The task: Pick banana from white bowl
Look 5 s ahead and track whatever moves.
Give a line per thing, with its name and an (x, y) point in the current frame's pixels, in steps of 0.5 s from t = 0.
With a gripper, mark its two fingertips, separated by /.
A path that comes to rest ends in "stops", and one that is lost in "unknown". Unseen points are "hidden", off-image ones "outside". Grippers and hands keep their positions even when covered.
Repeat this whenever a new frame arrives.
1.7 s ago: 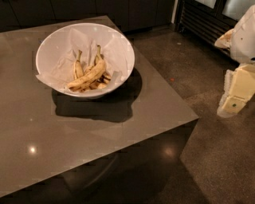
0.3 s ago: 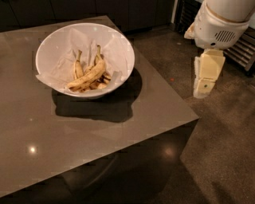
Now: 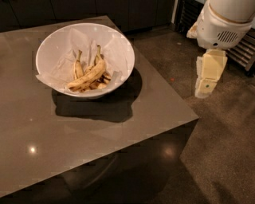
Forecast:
robot gripper: (200, 96)/(188, 36) (193, 91)/(179, 32) (176, 83)/(161, 26) (161, 76)/(145, 20) (157, 73)/(139, 16) (149, 68)/(129, 12) (142, 64)/(119, 9) (138, 63)/(113, 9) (133, 64)/(107, 13) (128, 66)/(100, 19) (125, 68)/(100, 25)

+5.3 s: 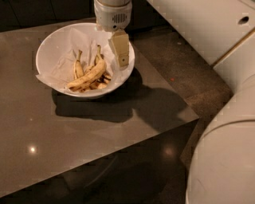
robot gripper: (123, 69)/(100, 29) (123, 69)/(98, 28) (115, 70)/(89, 31) (107, 71)/(81, 35) (102, 74)/(77, 40) (98, 77)/(75, 46) (95, 80)/(78, 56) (95, 83)/(79, 61) (97, 88)/(80, 66) (96, 88)/(81, 71) (91, 84)/(84, 73)

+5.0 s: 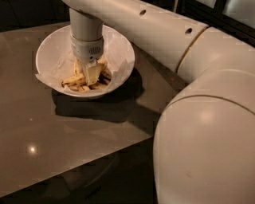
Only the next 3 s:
spotted yellow banana: (87, 74) (87, 74) (86, 72) (83, 69) (82, 69) (79, 79) (76, 92)
robot gripper: (91, 84)/(84, 73) (91, 84)/(84, 73) (90, 83)/(84, 71) (87, 81)/(81, 69) (85, 82)/(79, 69) (82, 94)/(77, 79) (79, 109)/(75, 91)

